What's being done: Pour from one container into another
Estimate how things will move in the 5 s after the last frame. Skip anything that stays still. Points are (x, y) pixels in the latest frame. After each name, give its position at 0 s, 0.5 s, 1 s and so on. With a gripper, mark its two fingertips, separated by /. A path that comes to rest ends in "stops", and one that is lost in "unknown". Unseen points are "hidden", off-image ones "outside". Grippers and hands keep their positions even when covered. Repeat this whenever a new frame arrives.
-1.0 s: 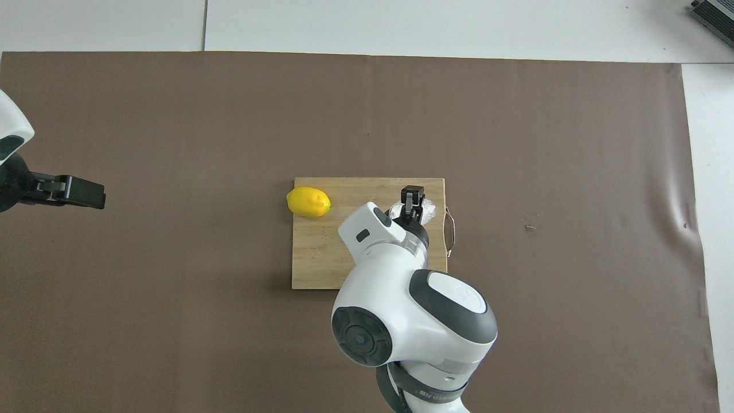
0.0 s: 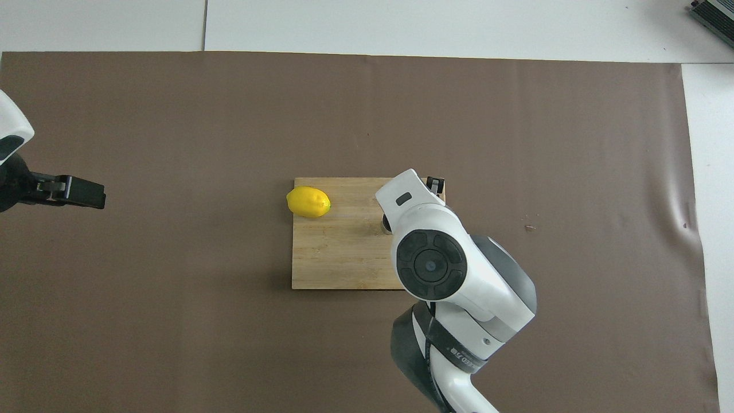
small clear glass cup: hidden (421, 210) (455, 208) (496, 210) (525, 219) (539, 226) (542, 229) stops
robot's right gripper: (426, 198)/(421, 222) (430, 197)/(424, 221) (461, 195)/(458, 219) (500, 202)/(500, 225) (534, 211)/(535, 233) (533, 218)/(534, 240) (537, 220)/(538, 241) (549, 197)/(549, 237) (583, 171)/(575, 216) (599, 142)/(570, 185) (609, 132)/(559, 160)

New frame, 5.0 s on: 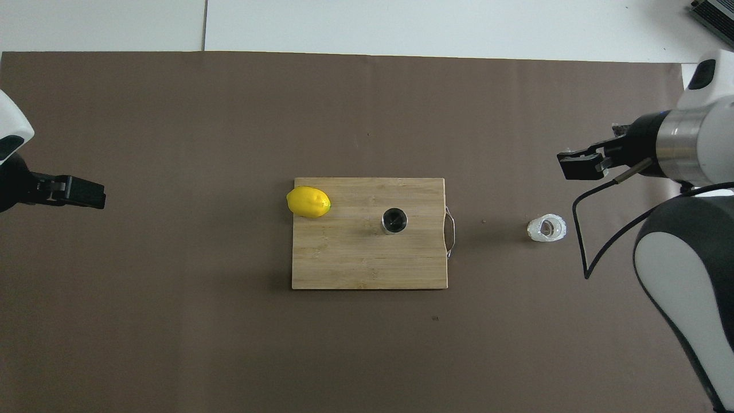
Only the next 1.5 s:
robot's right gripper: (612, 132)/(561, 159) (677, 147)/(617, 145) (692, 199)/(630, 184) (697, 206)/(633, 192)

